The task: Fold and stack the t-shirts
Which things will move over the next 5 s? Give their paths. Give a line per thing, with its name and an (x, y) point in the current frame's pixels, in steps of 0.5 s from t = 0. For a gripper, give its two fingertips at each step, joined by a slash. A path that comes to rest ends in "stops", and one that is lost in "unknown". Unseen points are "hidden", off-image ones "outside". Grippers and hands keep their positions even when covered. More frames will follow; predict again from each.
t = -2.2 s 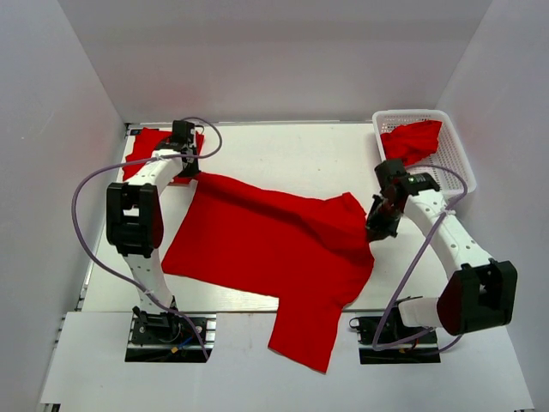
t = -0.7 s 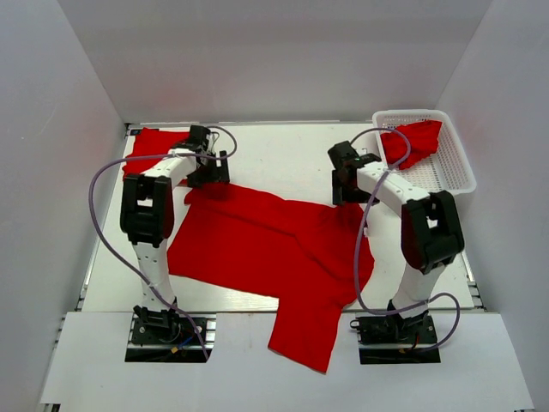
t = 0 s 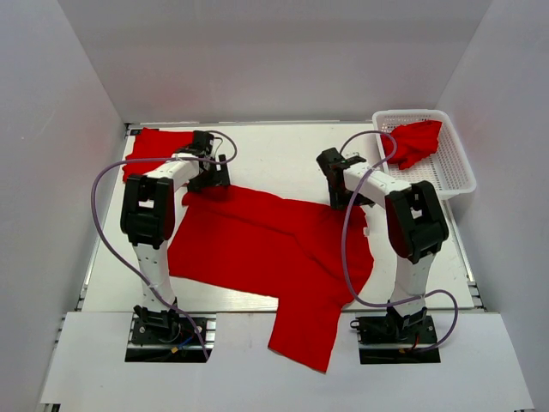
red t-shirt: (276, 259) (274, 258) (272, 258) (271, 258) (271, 258) (271, 258) (279, 244) (290, 219) (291, 212) stops
robot's left gripper: (200, 192)/(224, 188) (193, 196)/(217, 190) (187, 198)/(211, 191) (186, 198)/(210, 191) (187, 198)/(211, 191) (187, 198)/(210, 192) (192, 195)/(215, 188) (212, 168)/(233, 161) (213, 159)/(234, 153) (184, 208)/(210, 198) (178, 251)/(202, 236)
robot's right gripper: (347, 209)/(372, 205) (371, 218)/(394, 220) (366, 205)/(392, 209) (358, 194)/(384, 199) (326, 192)/(350, 193) (322, 202)/(345, 204) (329, 183)/(350, 188) (337, 157)/(358, 162) (343, 150)/(365, 150) (331, 197)/(355, 190) (325, 231)/(350, 225)

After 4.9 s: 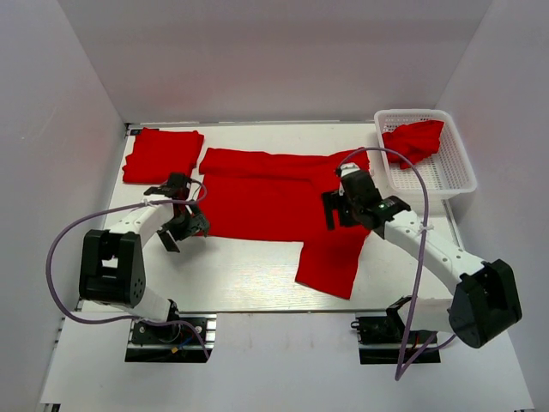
red t-shirt: (291, 209) (291, 209) (291, 209) (291, 209) (291, 209) (292, 209) (293, 209) (293, 209) (292, 205) (291, 200) (290, 193)
robot's left gripper: (179, 250)/(203, 236) (179, 241)/(201, 225) (190, 234)/(195, 230) (194, 228)/(194, 228) (194, 223)/(194, 223) (193, 222)/(193, 222) (193, 222)/(193, 222) (193, 222)/(193, 222) (193, 222)/(193, 222) (195, 212)/(195, 212) (198, 201)/(198, 201)
robot's right gripper: (327, 221)/(353, 215) (325, 235)/(351, 228) (327, 234)/(353, 229) (325, 246)/(350, 238) (320, 289)/(343, 278) (319, 297)/(340, 282) (311, 294)/(332, 279) (316, 286)/(320, 284) (326, 279)/(326, 279) (331, 246)/(331, 246) (337, 213)/(337, 213)

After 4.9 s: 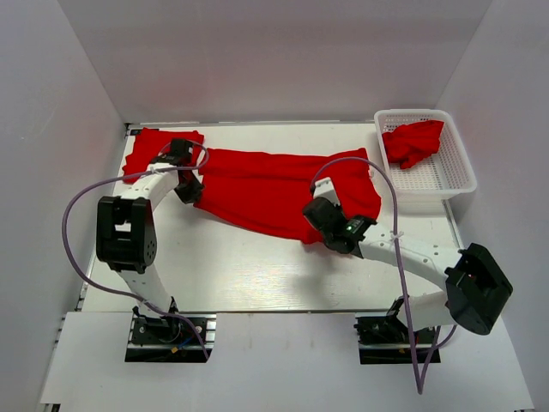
red t-shirt: (291, 194) (289, 189) (288, 184) (288, 182) stops
robot's left gripper: (197, 201)/(197, 201) (199, 196)/(199, 196) (200, 190)/(200, 190) (202, 176)/(202, 176) (206, 172)/(206, 172) (207, 164)/(207, 164) (210, 165)/(210, 165) (201, 165)/(223, 158) (202, 161)/(225, 155) (204, 156)/(227, 151) (222, 167)/(244, 166)
robot's right gripper: (335, 222)/(335, 222) (343, 192)/(343, 192) (350, 168)/(350, 168) (354, 162)/(354, 162) (356, 160)/(356, 160) (357, 159)/(357, 159) (356, 155)/(356, 155) (351, 150)/(351, 150) (346, 146)/(351, 144) (338, 146)/(361, 139) (332, 173)/(356, 172)

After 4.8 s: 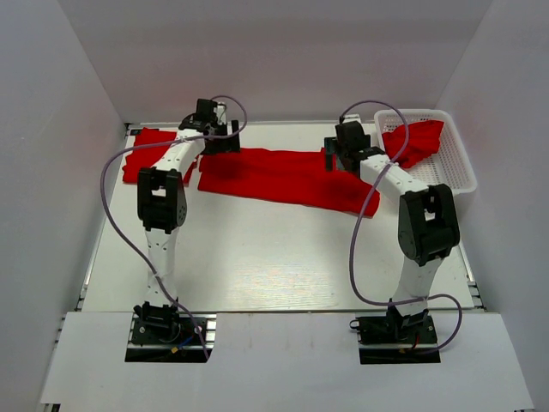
red t-shirt: (290, 178) (288, 183) (272, 214) (282, 222) (283, 222) (283, 222) (283, 222) (285, 213) (292, 197) stops
robot's left gripper: (218, 154)/(240, 152) (222, 191)/(245, 190) (235, 267)/(259, 266) (287, 277)/(307, 282) (271, 236)/(296, 245) (230, 212)/(259, 211) (219, 201)/(244, 195) (212, 206)/(236, 199) (217, 203)/(241, 198) (215, 220)/(239, 215) (217, 231)/(241, 226)
robot's right gripper: (333, 164)/(358, 163) (323, 181)/(347, 184) (299, 170)/(320, 174) (281, 159)/(299, 163) (294, 143)/(315, 143) (303, 192)/(326, 192) (289, 196)/(311, 195) (291, 181)/(313, 180) (295, 164)/(315, 159) (309, 178)/(331, 166) (300, 240)/(318, 223)

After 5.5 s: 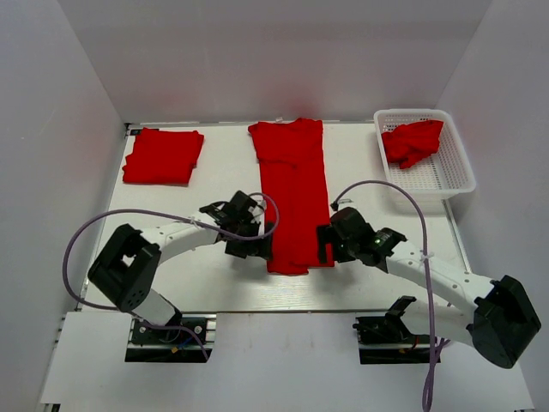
red t-shirt: (293, 195) (293, 195) (293, 195) (293, 195) (293, 195) (293, 191) (292, 185) (292, 175) (292, 169) stops
robot's left gripper: (247, 256)/(272, 259) (250, 260)/(273, 265) (256, 263)/(270, 267) (275, 270)/(275, 270) (275, 271)/(275, 271) (272, 262)/(272, 262) (275, 237)/(275, 237) (273, 201)/(273, 201) (267, 179)/(267, 179) (265, 173)/(265, 173) (266, 167)/(266, 167)
robot's right gripper: (319, 255)/(344, 251) (323, 259)/(350, 261) (326, 265)/(346, 267) (329, 263)/(339, 264) (329, 260)/(329, 260) (331, 256)/(331, 256) (329, 234)/(329, 234) (326, 197)/(326, 197) (323, 176)/(323, 176) (320, 170)/(320, 170) (319, 164)/(319, 164)

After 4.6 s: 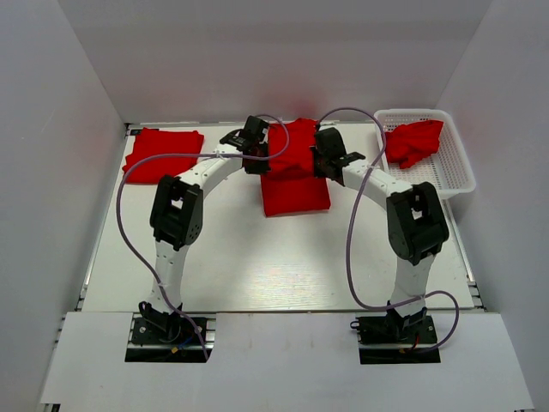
red t-shirt: (292, 167) (291, 165) (291, 165) (291, 165) (291, 165) (291, 165) (291, 165) (291, 171) (293, 189) (297, 194) (294, 185)
robot's left gripper: (265, 173)/(265, 173) (265, 168)/(265, 168) (254, 166)/(275, 165) (241, 184)/(266, 183) (241, 196)/(266, 195) (251, 202)/(272, 203) (261, 204)/(269, 205) (268, 210)/(268, 210) (266, 231)/(266, 231) (269, 212)/(269, 212) (267, 181)/(267, 181)
robot's right gripper: (320, 170)/(320, 170) (319, 164)/(319, 164) (310, 161)/(324, 160) (314, 174)/(338, 173) (318, 193)/(342, 194) (318, 203)/(342, 204) (321, 202)/(331, 203) (323, 206)/(323, 206) (332, 227)/(332, 227) (332, 218)/(332, 218) (329, 187)/(329, 187)

